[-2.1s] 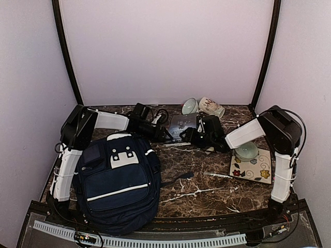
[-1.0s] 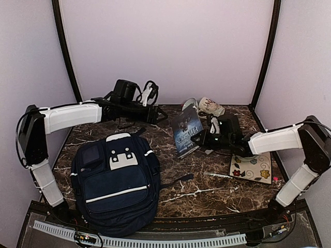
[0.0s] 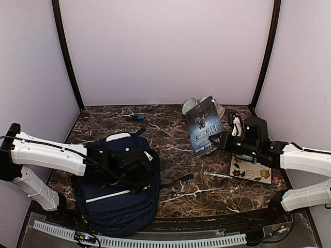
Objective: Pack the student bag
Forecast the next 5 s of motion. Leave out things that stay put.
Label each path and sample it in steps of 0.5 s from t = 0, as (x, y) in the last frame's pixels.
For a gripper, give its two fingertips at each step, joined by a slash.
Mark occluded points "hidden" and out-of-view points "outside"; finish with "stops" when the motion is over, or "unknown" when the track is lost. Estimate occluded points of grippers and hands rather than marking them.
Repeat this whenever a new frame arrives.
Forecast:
robot's left gripper: (134, 172)/(146, 182) (129, 169)/(139, 175) (132, 162)/(133, 162) (134, 158)/(134, 158) (134, 153)/(134, 153) (137, 146)/(137, 146) (138, 145)/(138, 145) (135, 142)/(141, 145) (119, 144)/(134, 152) (126, 176)/(139, 191) (128, 192)/(138, 203)

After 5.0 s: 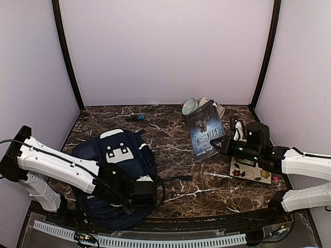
blue paperback book: (206, 131) (206, 131) (206, 137) (202, 146) (187, 160) (174, 171) (161, 167) (147, 164) (135, 160) stops
navy backpack: (113, 178) (112, 174) (115, 166) (118, 165) (123, 163) (124, 161) (125, 161) (130, 162) (133, 160) (134, 160) (137, 162)
robot's left gripper: (129, 192)/(137, 202) (131, 184)/(132, 185) (128, 151)/(130, 152) (136, 145)/(137, 146) (144, 143)/(146, 144) (146, 138)/(148, 139) (148, 138)/(149, 139) (152, 142)/(153, 142) (152, 143)/(153, 143) (144, 140)/(145, 141) (144, 140)/(145, 141)
robot's right gripper: (211, 141)/(214, 142) (212, 142)/(214, 142) (213, 148)/(215, 149) (213, 157)/(214, 158) (198, 175)/(199, 175) (186, 179)/(187, 180) (168, 173)/(169, 174) (151, 169)/(153, 170) (140, 163)/(142, 163) (136, 162)/(142, 161) (145, 164)/(157, 160)

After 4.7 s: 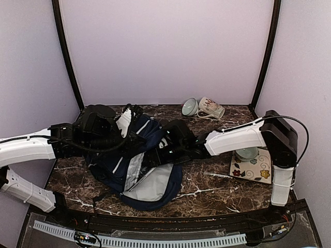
blue paperback book: (130, 159) (134, 160) (137, 161) (135, 161) (133, 159) (135, 156) (140, 153) hidden hidden hidden hidden
navy backpack: (134, 161) (138, 162) (141, 164) (140, 164) (140, 163) (139, 160) (139, 155) (141, 153) (143, 150) (144, 147) (145, 145)
robot's left gripper: (144, 140)/(145, 141) (144, 140)/(145, 140) (148, 139)/(150, 140) (149, 139)/(151, 140) (149, 138)/(150, 139) (149, 134)/(150, 135) (158, 123)/(159, 124) (153, 115)/(167, 118) (114, 119)/(128, 122) (114, 135)/(125, 137) (128, 144)/(137, 149)
robot's right gripper: (141, 163)/(149, 161) (149, 165)/(162, 160) (154, 178)/(161, 173) (153, 184)/(159, 179) (149, 176)/(155, 172) (157, 182)/(166, 173) (174, 178)/(185, 168) (179, 181)/(189, 169) (159, 201)/(168, 186) (153, 196)/(164, 189) (169, 171)/(180, 169)

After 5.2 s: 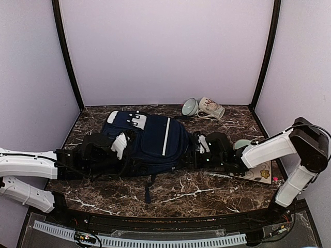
navy backpack: (145, 143) (145, 143) (145, 143) (145, 143) (145, 143) (146, 142) (146, 142) (146, 142) (146, 143) (142, 146) (138, 149)
robot's left gripper: (133, 152)/(143, 161) (145, 168)/(150, 180) (157, 167)/(162, 177) (162, 170)/(162, 171) (163, 170)/(164, 170) (167, 169)/(167, 169) (167, 169)/(167, 169) (167, 169)/(167, 169) (168, 167)/(168, 167) (161, 166)/(161, 166) (134, 147)/(145, 155)
robot's right gripper: (180, 160)/(192, 159) (194, 163)/(206, 161) (194, 170)/(205, 167) (192, 171)/(204, 167) (177, 180)/(189, 173) (170, 174)/(182, 169) (174, 166)/(179, 164) (177, 165)/(178, 165) (189, 157)/(191, 156) (182, 165)/(184, 164) (155, 177)/(157, 176)

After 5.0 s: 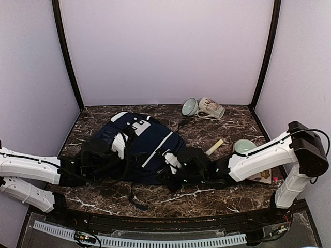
navy backpack: (138, 149) (139, 149) (139, 148) (140, 149) (141, 149) (147, 146) (150, 147) (148, 153) (147, 157) stops
robot's left gripper: (135, 147)/(146, 155) (144, 167)/(152, 178) (154, 175)/(159, 183) (151, 167)/(158, 182) (157, 175)/(158, 179) (149, 175)/(149, 175) (141, 173)/(141, 173) (129, 161)/(130, 162) (129, 163)/(138, 175) (152, 180)/(157, 193) (166, 184)/(166, 184)
robot's right gripper: (157, 177)/(158, 176) (163, 177)/(164, 176) (165, 177)/(166, 176) (167, 177)/(168, 175) (170, 177)/(171, 176) (184, 163)/(185, 162) (195, 154)/(196, 154) (177, 184)/(178, 183) (172, 184)/(173, 183) (172, 184)/(173, 183) (177, 181)/(178, 180)

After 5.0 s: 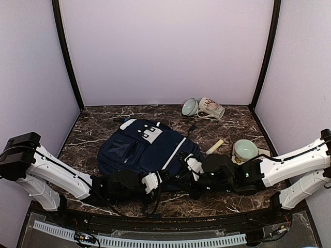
navy backpack: (148, 156) (145, 158) (143, 157) (136, 154) stops
robot's left gripper: (166, 184)/(166, 184) (150, 188)/(150, 188) (144, 186)/(144, 186) (128, 176)/(129, 178) (131, 177)/(138, 187) (142, 184)/(143, 186) (160, 182)/(160, 182) (162, 181)/(163, 183) (163, 182)/(164, 183) (162, 181)/(164, 184) (163, 177)/(169, 190)
robot's right gripper: (177, 181)/(178, 180) (202, 153)/(202, 153) (194, 161)/(194, 161) (171, 178)/(171, 178) (172, 182)/(176, 179) (177, 182)/(186, 172) (181, 182)/(191, 172) (179, 188)/(189, 180) (174, 184)/(180, 180) (178, 181)/(180, 179) (178, 181)/(180, 180)

